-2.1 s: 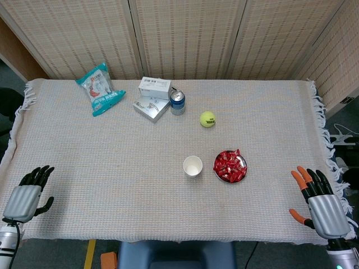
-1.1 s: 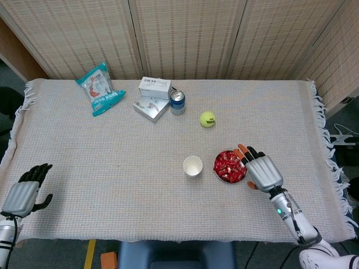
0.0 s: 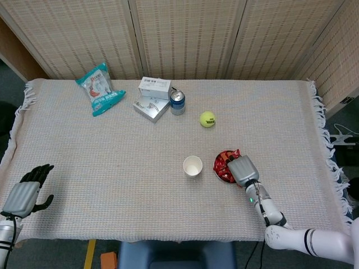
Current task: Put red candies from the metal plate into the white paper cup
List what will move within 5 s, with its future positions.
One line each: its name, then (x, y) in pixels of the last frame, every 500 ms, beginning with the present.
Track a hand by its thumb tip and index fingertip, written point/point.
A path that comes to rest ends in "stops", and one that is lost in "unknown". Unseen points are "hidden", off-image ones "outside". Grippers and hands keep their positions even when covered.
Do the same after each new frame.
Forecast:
right robot hand: (236, 180)/(223, 155) (236, 180)/(227, 158) (235, 179)/(227, 160) (234, 177)/(226, 162) (233, 175)/(226, 162) (231, 173)/(226, 163) (228, 170)/(221, 160) (216, 169)/(208, 157) (198, 169)/(190, 156) (193, 169)/(183, 154) (190, 170)/(178, 151)

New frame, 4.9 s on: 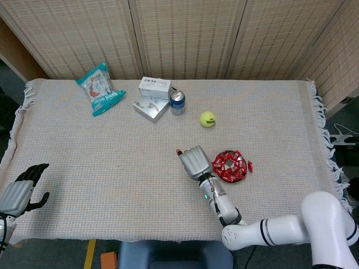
red wrapped candy: (242, 172) (242, 172) (242, 172) (242, 172) (242, 172) hidden hidden hidden hidden hidden (252, 179)
right robot hand: (190, 169)/(178, 151) (191, 171)/(178, 151) (192, 173)/(177, 149) (197, 176)/(181, 151) (211, 174)/(196, 146) (228, 177)/(216, 153) (229, 180)/(218, 160) (228, 179)/(220, 165) (228, 178)/(221, 165) stops

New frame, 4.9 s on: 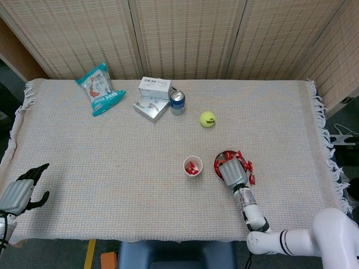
red wrapped candy: (219, 167) (218, 168) hidden (203, 167) hidden hidden hidden hidden (203, 164) hidden hidden
right robot hand: (227, 177)/(220, 164) (225, 175)/(219, 164) (225, 172)/(219, 160) (207, 171)/(200, 156) (192, 170)/(185, 156) (195, 172)/(187, 155) (199, 172)/(189, 151) (209, 171)/(200, 152) (212, 170)/(204, 152) (205, 168)/(198, 154) (203, 167)/(197, 156)

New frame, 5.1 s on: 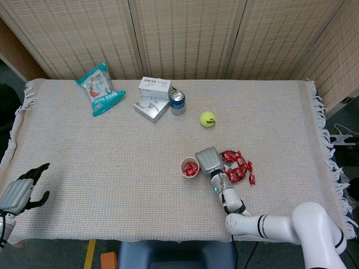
red wrapped candy: hidden hidden hidden hidden (223, 184) (223, 184) (219, 182) (209, 178) (197, 167) (191, 166) (192, 166)
red wrapped candy: hidden (197, 160) (194, 163) (194, 167) stops
right robot hand: (203, 166)/(197, 156) (201, 164)/(196, 154) (197, 165)/(190, 152) (204, 175)/(195, 156) (223, 186)/(214, 171) (225, 188)/(219, 176) (220, 185)/(216, 176) (211, 181)/(207, 173) (199, 173)/(195, 163) (196, 171)/(188, 154) (228, 169)/(222, 149)

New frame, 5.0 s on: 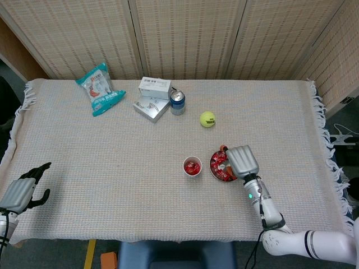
red wrapped candy: hidden (250, 166) (250, 166) (247, 166) (243, 164) (219, 160) (196, 163) (192, 164) stops
left robot hand: (49, 189)/(51, 163) (56, 191)/(57, 162) (55, 191)/(57, 161) (55, 190)/(56, 161) (54, 190)/(54, 161) (52, 189)/(52, 160) (50, 188)/(50, 159) (52, 189)/(52, 160) stops
right robot hand: (228, 169)/(222, 149) (256, 173)/(251, 151) (254, 175)/(250, 159) (250, 171)/(246, 160) (245, 168)/(242, 158) (220, 165)/(216, 152) (198, 169)/(189, 149) (222, 172)/(213, 149) (252, 184)/(247, 166) (256, 186)/(250, 172) (251, 184)/(248, 173)

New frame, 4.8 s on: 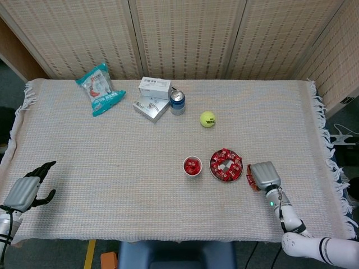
red wrapped candy: (251, 179) (247, 178) (214, 167) (195, 166) stops
red wrapped candy: (223, 155) (223, 155) hidden (223, 155) (223, 155) (223, 155) (223, 156) (223, 157) (220, 158) (221, 162) (209, 160)
right robot hand: (253, 184)/(249, 174) (249, 183)/(247, 173) (216, 172)/(213, 161) (199, 171)/(193, 153) (217, 167)/(210, 146) (235, 163)/(230, 142) (230, 165)/(225, 148) (228, 166)/(224, 151) (225, 166)/(220, 152) (224, 166)/(221, 156) (213, 165)/(209, 154)

